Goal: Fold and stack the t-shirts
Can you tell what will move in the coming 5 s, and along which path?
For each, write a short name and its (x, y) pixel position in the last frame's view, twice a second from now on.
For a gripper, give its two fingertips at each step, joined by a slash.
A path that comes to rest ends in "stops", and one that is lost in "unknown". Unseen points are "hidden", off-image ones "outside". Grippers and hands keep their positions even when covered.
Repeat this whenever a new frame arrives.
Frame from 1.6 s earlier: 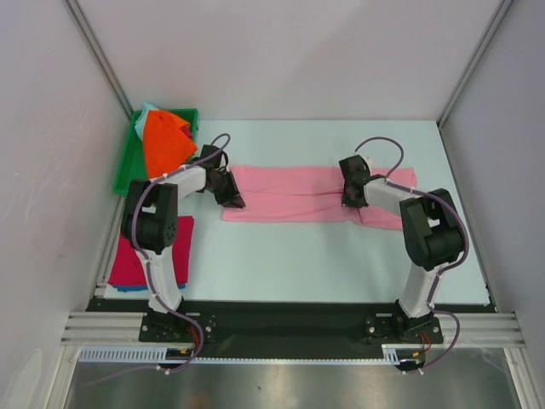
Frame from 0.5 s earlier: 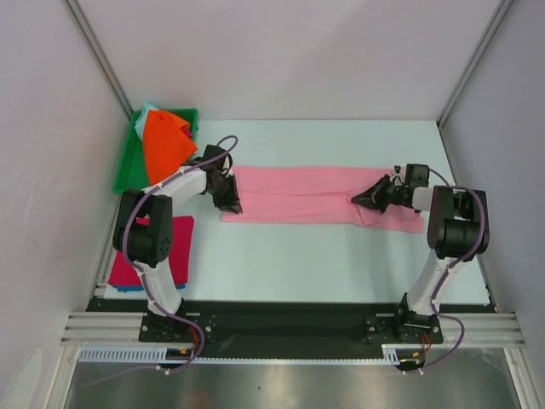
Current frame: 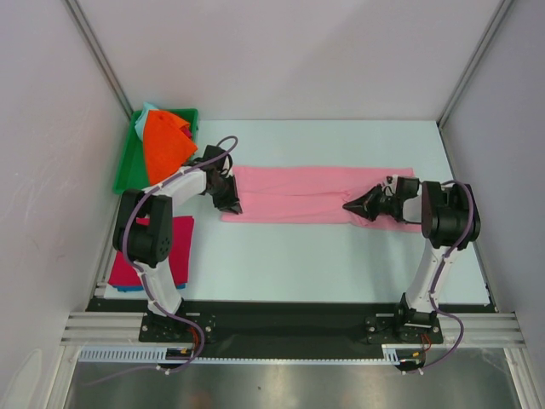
robot's right gripper: (344, 206)/(344, 206) (357, 192)/(357, 192) (356, 218)/(356, 218) (353, 203)/(354, 204) (344, 197)/(344, 197) (348, 202)/(348, 202) (355, 205)/(355, 205) (356, 199)/(356, 199) (353, 197)/(353, 197) (350, 188)/(350, 188) (362, 210)/(368, 214)

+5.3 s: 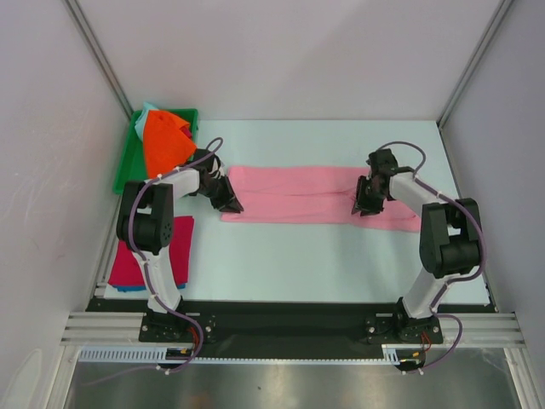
robot's left gripper: (240, 211)/(243, 210) (241, 211)/(243, 210) (241, 211)/(243, 210) (241, 211)/(243, 210) (243, 212)/(245, 210) (248, 214)/(250, 213) stops
robot's right gripper: (354, 212)/(361, 214) (358, 212)/(362, 212) (359, 213)/(359, 213) (355, 215)/(358, 215) (389, 192)/(392, 194) (407, 209)/(408, 211) (412, 214)/(416, 220) (415, 218)/(415, 218) (415, 218)/(420, 224) (371, 189)/(371, 189) (357, 202)/(357, 202)

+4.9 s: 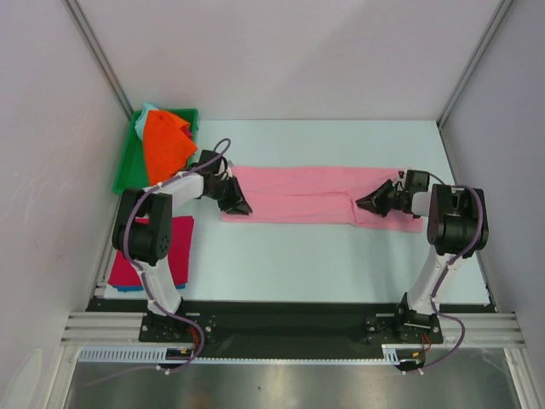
pink t-shirt: (323, 196) (323, 196) (323, 196) (323, 196) (323, 196) (323, 196) (323, 196) (323, 194) (331, 199) (335, 207) (335, 209)
robot's left gripper: (249, 213)/(252, 212) (243, 212)/(246, 210) (238, 216)/(241, 214) (217, 217)/(233, 210) (221, 224)/(234, 212) (220, 225)/(230, 214) (225, 219)/(225, 219) (245, 237)/(245, 237) (281, 266)/(281, 266) (325, 294)/(325, 294) (319, 287)/(332, 291)
robot's right gripper: (357, 203)/(357, 203) (395, 202)/(397, 205) (410, 210)/(413, 216) (406, 203)/(415, 217) (407, 215)/(414, 233) (411, 225)/(417, 241) (415, 222)/(417, 227) (414, 195)/(414, 196) (396, 159)/(396, 159) (388, 144)/(388, 144) (392, 141)/(398, 149)

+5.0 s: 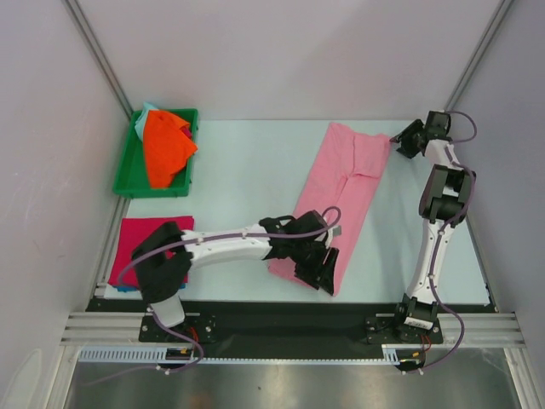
pink t-shirt: (335, 209) (335, 209) (335, 209) (335, 209) (335, 209) (335, 210) (334, 217) (332, 223) (332, 223) (332, 223) (334, 216)
robot's left gripper: (319, 287)/(332, 291) (261, 239)/(276, 239) (257, 264)/(269, 263) (259, 267)/(271, 265) (264, 266)/(273, 264) (272, 268)/(272, 268) (280, 288)/(280, 288) (277, 288)/(288, 290) (277, 212)/(288, 211) (279, 215)/(290, 213) (277, 217)/(287, 213)
robot's right gripper: (392, 141)/(398, 149) (378, 186)/(389, 197) (330, 271)/(340, 278) (330, 283)/(340, 291) (331, 287)/(340, 295) (334, 293)/(335, 293) (348, 302)/(349, 302) (348, 269)/(362, 280) (383, 177)/(391, 185) (378, 145)/(384, 152) (367, 141)/(368, 141)

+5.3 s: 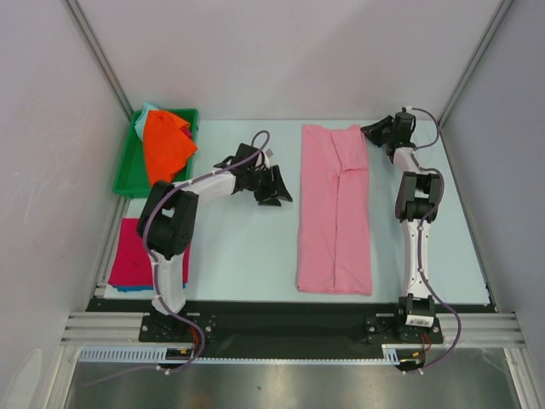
pink t-shirt: (335, 210) (336, 205) (336, 205) (336, 205) (336, 205) (336, 205) (336, 205) (336, 192) (336, 178) (336, 174) (336, 173)
robot's left gripper: (281, 204)/(291, 200) (277, 212)/(288, 207) (287, 262)/(300, 259) (292, 287)/(303, 285) (297, 280)/(306, 277) (299, 278)/(306, 276) (302, 278)/(305, 277) (313, 251)/(313, 251) (307, 190)/(307, 190) (311, 179)/(311, 179) (307, 174)/(307, 174)
robot's right gripper: (363, 131)/(363, 131) (364, 121)/(368, 128) (399, 146)/(410, 158) (367, 249)/(377, 258) (368, 268)/(379, 278) (368, 276)/(378, 285) (368, 280)/(374, 285) (368, 254)/(368, 254) (367, 196)/(367, 196) (365, 179)/(365, 179) (365, 176)/(365, 176)

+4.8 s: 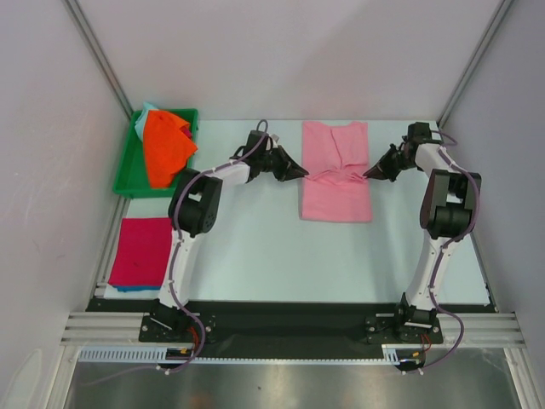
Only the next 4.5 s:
robot's left gripper: (307, 174)/(307, 174) (308, 172)/(309, 170) (289, 164)/(298, 158) (318, 180)/(324, 177) (306, 176)/(312, 172) (296, 173)/(304, 169) (317, 202)/(324, 200) (301, 212)/(308, 210) (310, 210)/(317, 208) (301, 220)/(308, 219)
robot's right gripper: (365, 176)/(365, 176) (366, 176)/(367, 177) (384, 161)/(389, 167) (345, 176)/(346, 178) (353, 173)/(354, 175) (376, 165)/(377, 167) (341, 196)/(342, 198) (365, 206)/(366, 208) (340, 201)/(341, 203) (367, 212)/(367, 214)

